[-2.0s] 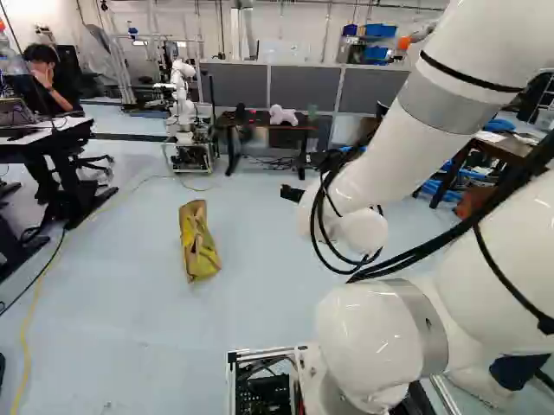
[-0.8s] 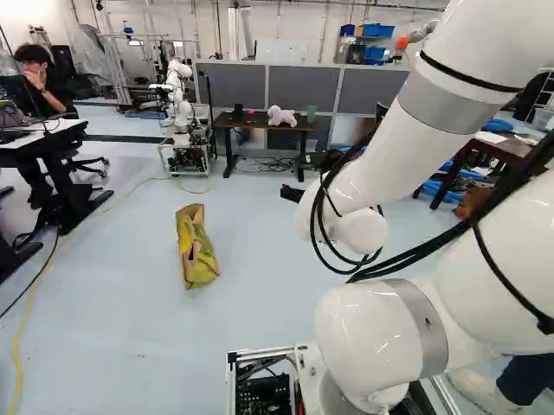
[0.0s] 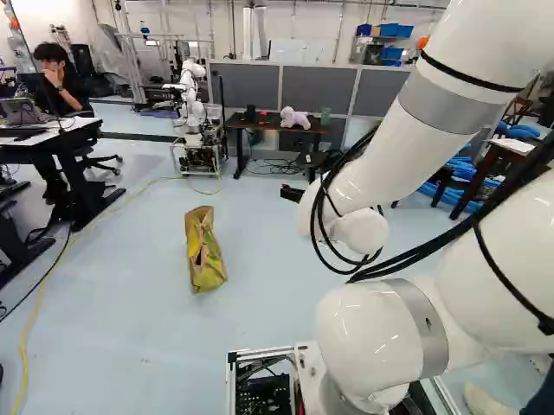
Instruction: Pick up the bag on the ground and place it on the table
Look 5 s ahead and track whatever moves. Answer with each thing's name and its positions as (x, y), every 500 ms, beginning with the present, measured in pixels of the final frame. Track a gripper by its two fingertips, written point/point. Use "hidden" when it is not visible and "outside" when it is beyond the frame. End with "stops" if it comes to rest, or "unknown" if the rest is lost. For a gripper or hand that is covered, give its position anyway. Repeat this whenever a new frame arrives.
yellow and brown tote bag: (204, 250) (217, 249) (231, 251) (241, 254) (246, 261) (250, 271) (254, 284) (258, 292) stops
robot's right gripper: (286, 186)/(324, 185) (286, 186)/(324, 185) (286, 186)/(324, 185) (286, 186)/(324, 185) (286, 186)/(324, 185) (286, 186)/(324, 185) (286, 186)/(324, 185) (286, 185)/(323, 183) (283, 183)/(319, 182) (274, 190)/(308, 188) (264, 198)/(296, 195)

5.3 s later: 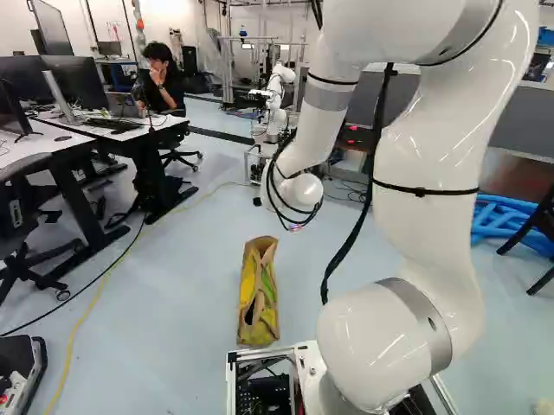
robot's right gripper: (259, 203)/(291, 201) (258, 214)/(289, 212) (255, 222)/(286, 222) (251, 231)/(281, 231) (249, 239)/(278, 240) (250, 245)/(278, 247) (249, 254)/(278, 257) (247, 262)/(275, 266) (247, 268)/(274, 274) (247, 273)/(273, 279) (247, 273)/(272, 280)

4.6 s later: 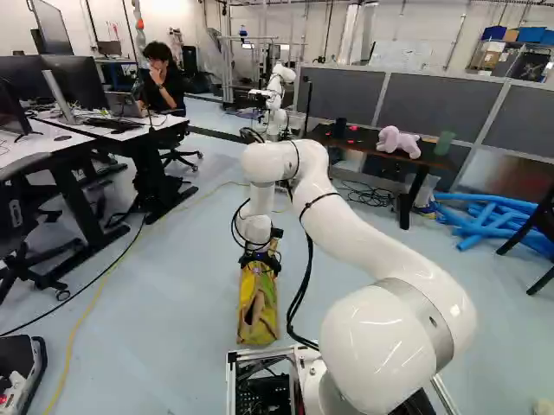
yellow and brown tote bag: (258, 292) (258, 292) (258, 292) (258, 292) (258, 292) (257, 290) (257, 287) (260, 285) (265, 285) (270, 284) (275, 284)
robot's right gripper: (247, 273)/(273, 279) (247, 274)/(272, 280) (245, 276)/(270, 282) (247, 280)/(265, 284) (256, 283)/(257, 283) (256, 279)/(257, 280) (257, 275)/(257, 275) (259, 273)/(260, 273) (263, 271)/(264, 271) (268, 270)/(269, 270) (273, 268)/(274, 268)

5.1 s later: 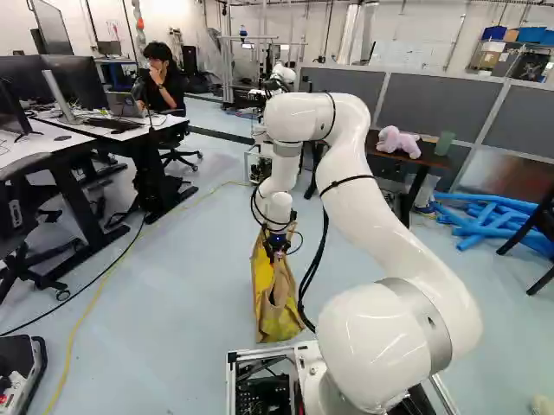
yellow and brown tote bag: (276, 284) (280, 281) (284, 279) (287, 274) (288, 268) (288, 264) (288, 259) (288, 255) (291, 248) (295, 243) (299, 239)
robot's right gripper: (274, 267)/(275, 267) (278, 263)/(279, 263) (282, 261)/(283, 261) (286, 255)/(287, 255) (287, 250)/(288, 250) (288, 245)/(289, 245) (288, 240)/(289, 240) (288, 235)/(289, 235) (290, 228)/(291, 228) (294, 222)/(295, 222) (297, 218)/(298, 218)

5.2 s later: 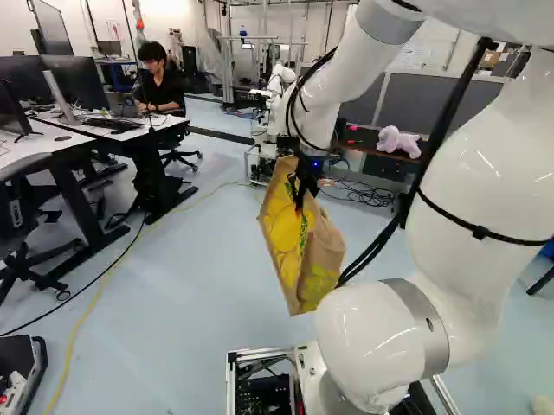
yellow and brown tote bag: (300, 237) (304, 227) (307, 217) (309, 207) (310, 196) (311, 185) (314, 174) (316, 162) (318, 154) stops
robot's right gripper: (299, 215)/(300, 215) (302, 206)/(303, 206) (303, 195)/(304, 195) (304, 184)/(305, 184) (304, 173)/(305, 173) (305, 162)/(306, 162) (306, 151)/(308, 151) (307, 138)/(309, 138) (308, 128)/(310, 128) stops

